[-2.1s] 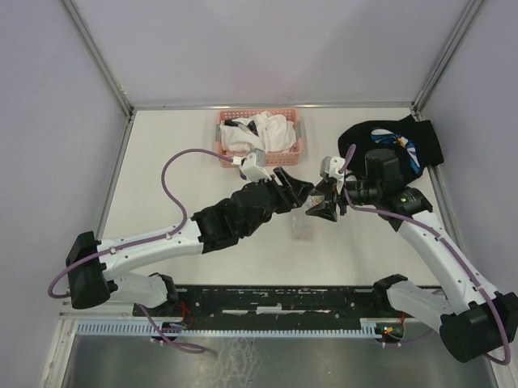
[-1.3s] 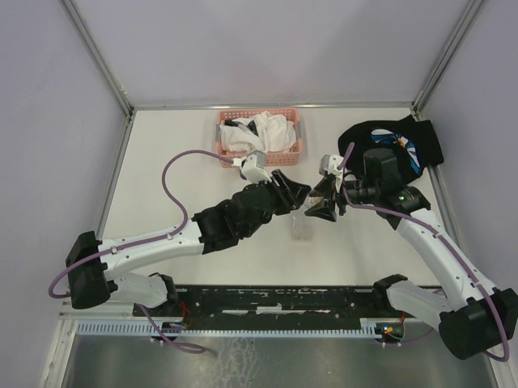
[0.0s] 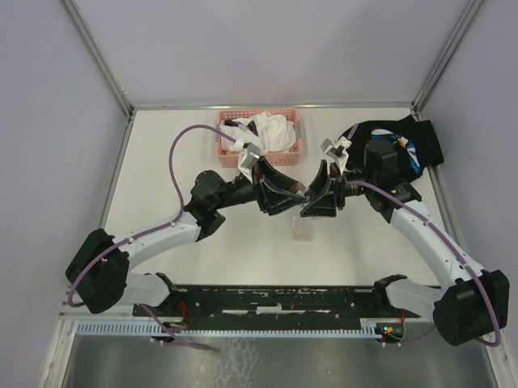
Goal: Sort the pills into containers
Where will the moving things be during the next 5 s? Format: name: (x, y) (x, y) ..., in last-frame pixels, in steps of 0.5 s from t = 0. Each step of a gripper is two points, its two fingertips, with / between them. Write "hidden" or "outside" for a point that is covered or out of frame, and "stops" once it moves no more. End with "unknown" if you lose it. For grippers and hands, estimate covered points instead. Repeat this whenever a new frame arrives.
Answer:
clear pill bottle: (303, 193) (303, 193) (306, 193) (308, 191) (308, 192) (308, 192) (305, 195) (301, 198) (302, 203) (310, 210) (311, 210)
robot's left gripper: (303, 186)/(306, 200) (287, 195)/(295, 214) (270, 190)/(283, 191) (281, 185)/(297, 176) (290, 186)/(306, 176) (299, 187)/(307, 182) (300, 192)/(307, 192) (293, 194)/(299, 213) (262, 192)/(270, 209) (276, 195)/(286, 204) (276, 195)/(293, 193)
robot's right gripper: (301, 212)/(298, 201) (300, 211)/(299, 198) (308, 205)/(312, 187) (306, 204)/(310, 187) (305, 205)/(310, 188) (305, 205)/(310, 188) (301, 213)/(305, 197) (296, 215)/(294, 202) (299, 220)/(297, 204) (308, 224)/(306, 206) (311, 226)/(309, 208)

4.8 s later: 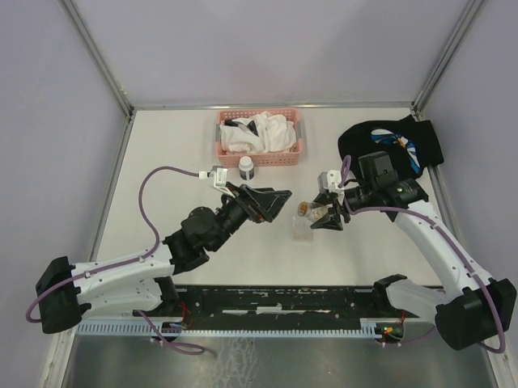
clear pill bottle: (312, 211) (310, 209) (311, 204) (311, 202) (311, 201) (308, 199) (304, 198) (300, 196) (304, 198) stops
robot's left gripper: (274, 188)/(289, 190) (286, 199)/(303, 193) (295, 204)/(312, 195) (293, 202)/(311, 192) (298, 195)/(310, 186) (300, 194)/(308, 191) (298, 186)/(304, 191) (284, 188)/(296, 197) (270, 191)/(285, 185) (287, 194)/(303, 185) (293, 195)/(306, 187)
robot's right gripper: (311, 225)/(309, 207) (311, 224)/(309, 207) (309, 217)/(310, 200) (308, 213)/(310, 197) (307, 215)/(308, 199) (305, 216)/(307, 201) (297, 213)/(296, 202) (298, 214)/(297, 203) (304, 216)/(304, 202) stops

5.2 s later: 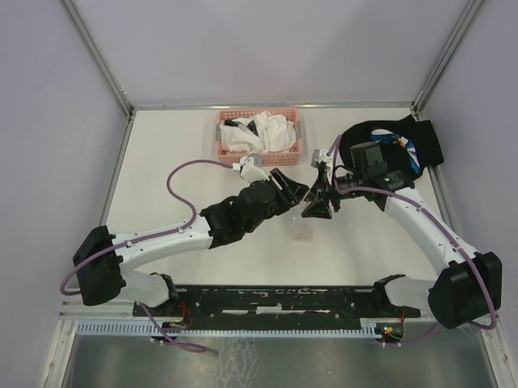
clear pill bottle: (304, 197) (304, 196) (303, 196) (300, 196) (295, 196) (293, 196) (294, 198) (295, 201) (295, 201) (294, 204) (293, 207)
robot's left gripper: (294, 194)/(307, 187) (291, 193)/(306, 184) (287, 191)/(303, 181) (292, 188)/(301, 182) (288, 188)/(296, 184) (287, 187)/(298, 188) (271, 186)/(284, 184) (282, 191)/(295, 186) (292, 196)/(299, 194) (292, 197)/(299, 194) (268, 196)/(277, 194)
robot's right gripper: (302, 213)/(303, 200) (300, 211)/(303, 198) (299, 211)/(302, 198) (298, 211)/(301, 198) (292, 212)/(293, 203) (291, 208)/(291, 199) (295, 215)/(295, 204) (296, 217)/(296, 206) (296, 217)/(296, 206) (296, 220)/(297, 202) (298, 221)/(300, 199)

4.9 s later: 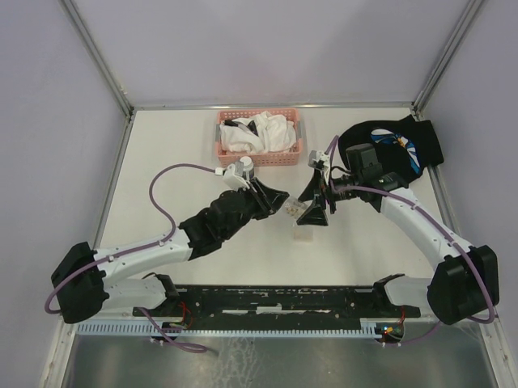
robot's left gripper: (278, 196)/(286, 193) (221, 199)/(233, 196) (196, 198)/(208, 194) (194, 201)/(205, 198) (190, 201)/(207, 195) (202, 197)/(221, 193) (247, 201)/(261, 203) (264, 208)/(277, 213) (268, 206)/(280, 213) (270, 200)/(281, 204) (273, 203)/(281, 205)
robot's right gripper: (297, 221)/(299, 200) (300, 222)/(302, 199) (300, 222)/(302, 199) (300, 222)/(302, 199) (300, 222)/(302, 199) (301, 222)/(303, 199) (306, 224)/(307, 199) (312, 234)/(312, 213) (317, 236)/(317, 215) (318, 241)/(313, 219) (316, 241)/(312, 223)

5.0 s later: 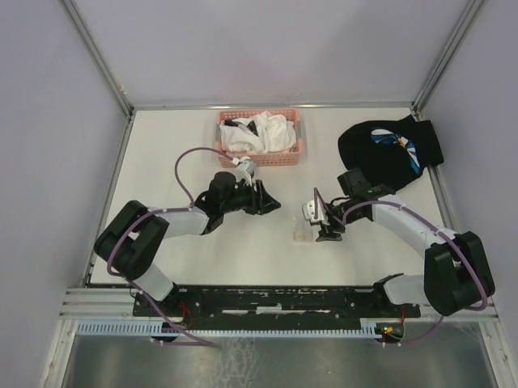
robot's left gripper: (272, 203)/(280, 205) (277, 204)/(285, 206) (280, 206)/(286, 207) (281, 207)/(287, 208) (283, 208)/(289, 209) (285, 211)/(290, 212) (284, 210)/(290, 211) (285, 210)/(291, 211) (287, 206)/(293, 207) (285, 210)/(290, 210) (277, 213)/(283, 214)
robot's right gripper: (316, 241)/(311, 223) (316, 239)/(313, 223) (311, 236)/(311, 221) (308, 238)/(309, 225) (308, 237)/(310, 226) (306, 234)/(308, 223) (308, 230)/(309, 216) (306, 234)/(310, 223) (306, 235)/(313, 227) (305, 236)/(310, 231) (299, 233)/(303, 229)

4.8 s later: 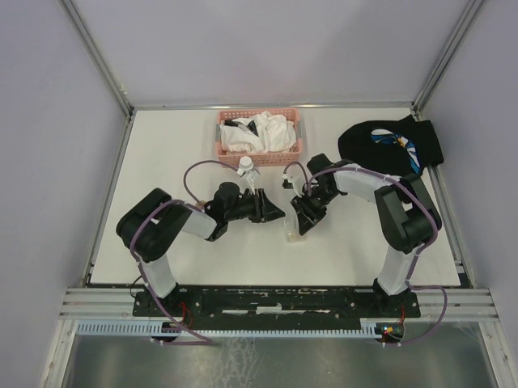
robot's left gripper: (280, 214)/(285, 214) (274, 213)/(280, 213) (275, 214)/(280, 214) (275, 216)/(280, 216) (277, 215)/(281, 216) (276, 214)/(279, 213) (281, 217)/(283, 217) (282, 223)/(284, 224) (286, 231)/(288, 232) stops

